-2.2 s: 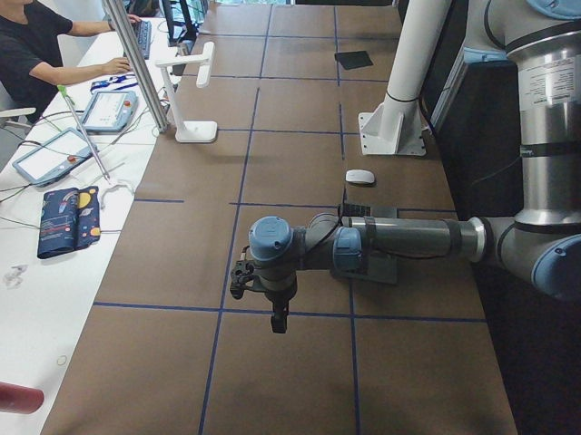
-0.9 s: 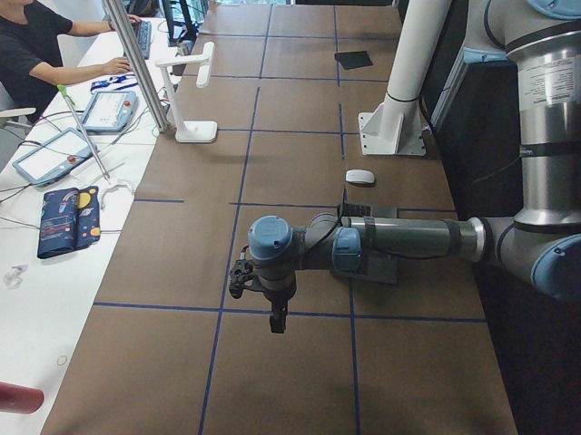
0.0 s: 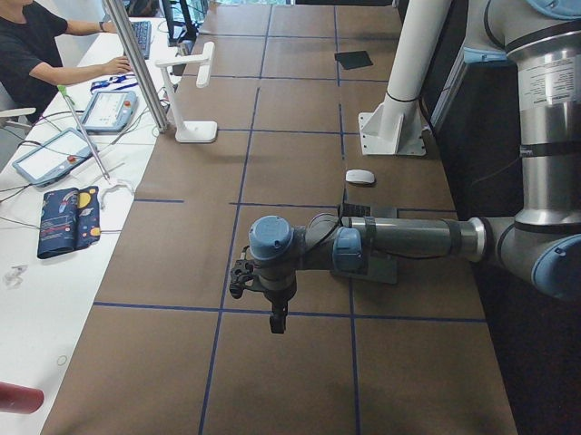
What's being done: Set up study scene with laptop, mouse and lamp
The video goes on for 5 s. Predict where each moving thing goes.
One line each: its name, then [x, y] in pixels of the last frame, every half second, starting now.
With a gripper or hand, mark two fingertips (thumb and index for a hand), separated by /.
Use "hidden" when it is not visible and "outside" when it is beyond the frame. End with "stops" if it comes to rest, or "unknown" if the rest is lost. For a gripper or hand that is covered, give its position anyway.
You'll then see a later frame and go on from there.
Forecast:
human hand on the left: [122, 33]/[129, 30] [122, 33]/[130, 30] [122, 33]/[130, 30] [122, 33]/[130, 30] [121, 33]/[129, 30] [119, 35]/[127, 33] [118, 38]/[126, 37] [118, 43]/[125, 42] stops
robot's left gripper: [282, 328]/[287, 295] [282, 328]/[287, 295] [281, 326]/[286, 294] [279, 315]/[286, 283] [292, 276]/[295, 245] [316, 242]/[309, 215] [335, 219]/[316, 198] [346, 202]/[321, 188] [354, 198]/[327, 189] [357, 201]/[331, 195] [358, 202]/[333, 197]

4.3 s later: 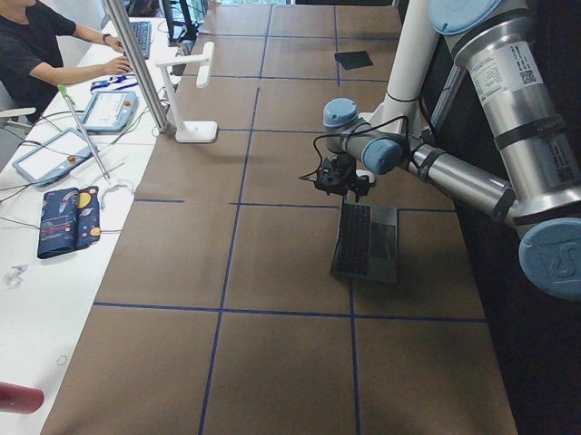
grey open laptop: [361, 238] [361, 238] [361, 238] [363, 236] [365, 233] [345, 221] [305, 202] [269, 182] [269, 162] [269, 152] [268, 145]
human hand on the left: [117, 50]/[123, 51] [117, 46]/[123, 46] [117, 42]/[123, 42] [120, 38]/[127, 37] [122, 34]/[131, 32] stops
robot's left gripper: [356, 200]/[330, 193] [358, 201]/[332, 195] [359, 205]/[334, 200] [349, 205]/[346, 205] [346, 196]/[345, 196] [333, 178]/[332, 178] [291, 159]/[290, 158] [253, 134]/[252, 134] [251, 117]/[250, 117] [252, 106]/[252, 106] [252, 110]/[249, 109]

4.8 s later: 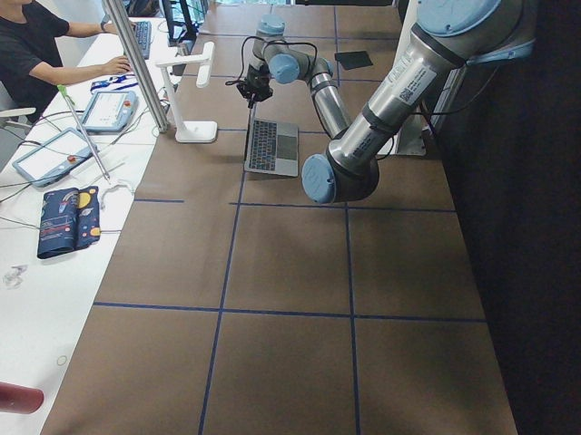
robot's left gripper: [251, 108]/[250, 108] [259, 111]/[244, 106] [280, 112]/[259, 101] [291, 115]/[270, 102] [297, 124]/[279, 108] [302, 135]/[286, 118] stops
robot's right gripper: [308, 6]/outside [308, 6]/outside [307, 4]/outside [306, 12]/[305, 7] [311, 33]/[311, 27] [322, 47]/[323, 40] [332, 54]/[332, 47] [339, 55]/[338, 49] [341, 58]/[340, 51] [341, 57]/[341, 56] [338, 59]/[338, 59]

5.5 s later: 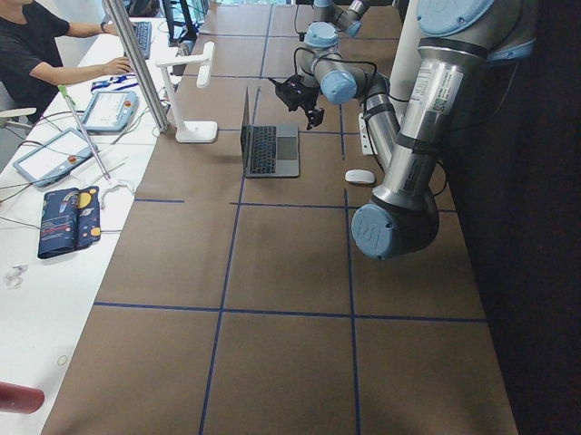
black mouse pad: hidden [295, 97] [288, 101] [281, 104] stops
robot's left gripper: [308, 129]/[291, 112] [309, 127]/[293, 110] [310, 128]/[293, 110] [315, 136]/[299, 120] [338, 153]/[331, 136] [354, 168]/[356, 152] [355, 174]/[358, 158] [355, 180]/[356, 163] [357, 184]/[358, 167] stops
robot's right gripper: [315, 76]/[315, 76] [283, 91]/[283, 91] [269, 96]/[269, 96] [264, 95]/[268, 93] [262, 76]/[270, 74] [275, 53]/[282, 51] [280, 46]/[286, 44] stops

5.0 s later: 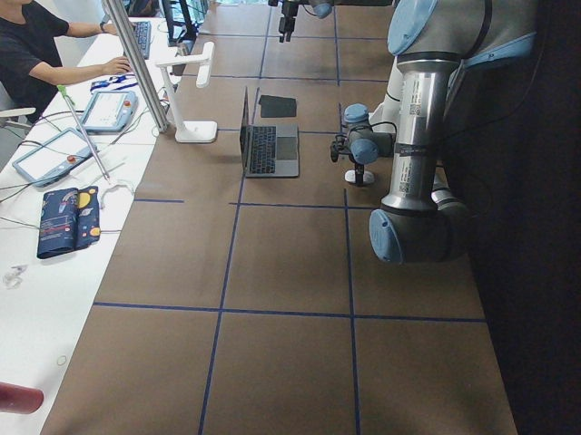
white computer mouse: [360, 177] [359, 170] [354, 159] [339, 132] [322, 108] [298, 95] [277, 85] [276, 90] [276, 95] [276, 99] [276, 102]
robot's left gripper: [360, 186]/[361, 170] [361, 182]/[361, 171] [355, 165]/[356, 154] [338, 134]/[341, 122] [323, 114]/[326, 104] [300, 98]/[303, 88] [275, 93]/[277, 84] [272, 97]/[274, 88] [276, 102]/[278, 93] [274, 103]/[276, 95] [276, 107]/[277, 99]

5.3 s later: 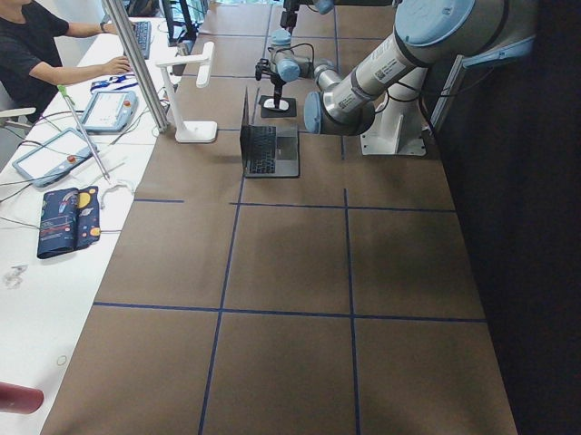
robot's left gripper: [277, 109]/[279, 96] [280, 104]/[282, 91] [291, 113]/[292, 98] [295, 131]/[299, 115] [289, 175]/[298, 158] [261, 241]/[277, 221] [261, 309]/[273, 279] [274, 313]/[282, 280] [276, 313]/[282, 281] [281, 312]/[285, 279] [288, 310]/[288, 276]
robot's right gripper: [284, 38]/[290, 38] [283, 37]/[290, 37] [283, 34]/[289, 34] [286, 24]/[290, 22] [295, 15]/[297, 10] [305, 7]/[304, 0] stops

